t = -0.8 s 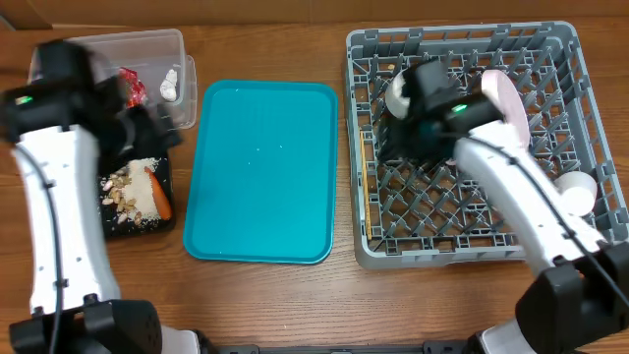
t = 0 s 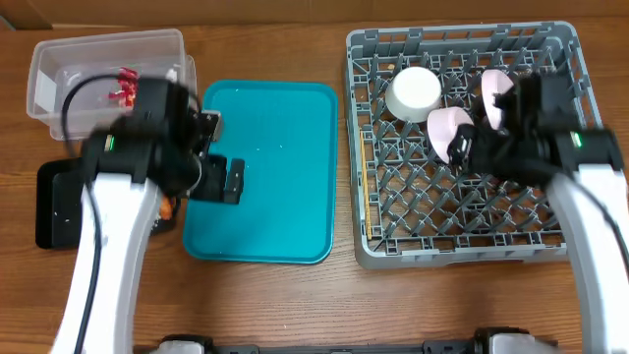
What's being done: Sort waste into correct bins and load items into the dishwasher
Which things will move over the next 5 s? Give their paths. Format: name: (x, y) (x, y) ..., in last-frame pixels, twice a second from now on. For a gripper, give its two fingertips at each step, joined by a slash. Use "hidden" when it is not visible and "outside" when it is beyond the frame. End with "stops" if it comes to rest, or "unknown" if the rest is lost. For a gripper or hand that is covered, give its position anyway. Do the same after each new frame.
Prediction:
robot's left gripper: (188, 181)/(241, 186) (171, 209)/(228, 210) (171, 211)/(228, 210) (171, 212)/(228, 211) (171, 213)/(228, 212) (171, 213)/(228, 212) (171, 213)/(228, 212) (171, 213)/(228, 212) (168, 217)/(226, 215) (174, 205)/(228, 205) (179, 209)/(231, 209)
robot's right gripper: (450, 151)/(499, 164) (471, 200)/(525, 210) (470, 207)/(525, 217) (473, 206)/(528, 216) (479, 207)/(535, 207) (463, 191)/(517, 188) (450, 201)/(502, 195) stops

